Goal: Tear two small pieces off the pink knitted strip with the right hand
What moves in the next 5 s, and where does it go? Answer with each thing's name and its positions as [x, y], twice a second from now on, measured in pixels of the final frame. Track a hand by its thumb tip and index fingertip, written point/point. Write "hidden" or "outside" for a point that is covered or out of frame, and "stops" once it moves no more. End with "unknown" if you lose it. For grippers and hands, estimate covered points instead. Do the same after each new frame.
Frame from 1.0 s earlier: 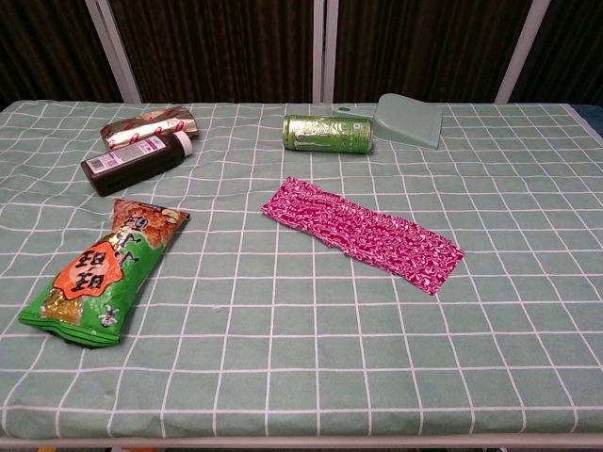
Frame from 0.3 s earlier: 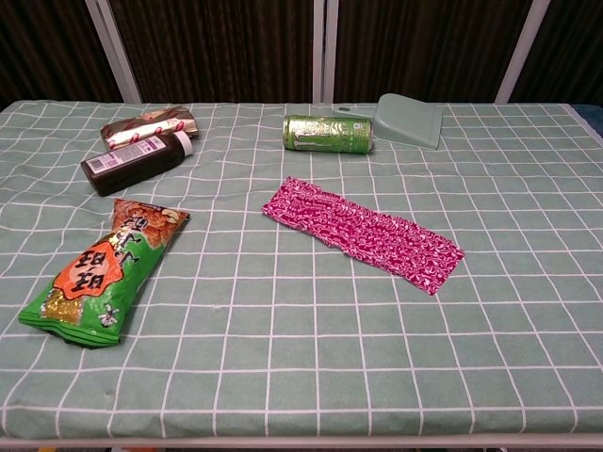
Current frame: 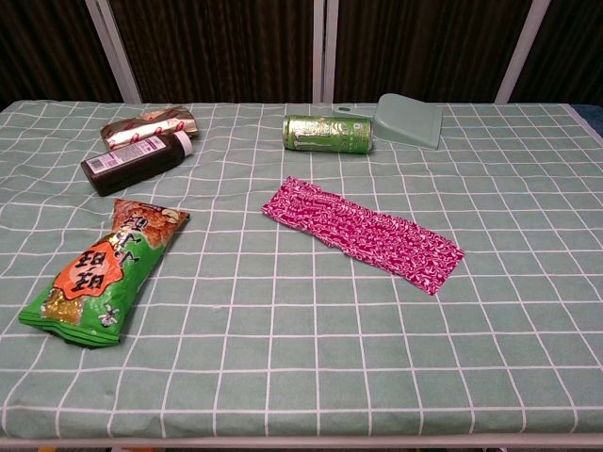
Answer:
pink patterned card: [432, 264] [432, 264] [432, 264] [432, 264] [432, 264] [441, 256] [477, 249] [529, 248] [543, 248] [543, 248] hidden
right robot hand: outside [597, 247]/[501, 164] [497, 302]/[413, 235] [498, 306]/[418, 241] [503, 313]/[428, 260] [512, 305]/[441, 257] [549, 298]/[478, 251] [599, 294]/[530, 249] [594, 279]/[519, 232] [519, 282]/[454, 241] [498, 286]/[436, 246]

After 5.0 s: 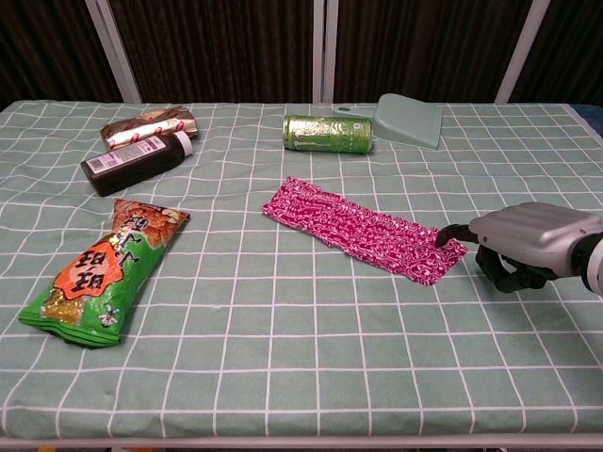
pink patterned card: [432, 256] [429, 272] [429, 272] [427, 273] [418, 280] [409, 290] [390, 304] [364, 321] [342, 325] [339, 320] [339, 320]
pink patterned card: [420, 255] [419, 260] [419, 260] [418, 261] [415, 265] [412, 268] [408, 273] stops
right robot hand: [498, 286]/[436, 246] [505, 308]/[435, 264] [509, 322]/[436, 276] [514, 307]/[446, 262] [507, 316]/[436, 271] [501, 331]/[427, 282] [490, 347]/[412, 297] [466, 363]/[386, 312] [443, 353]/[367, 303] [456, 313]/[380, 260] outside

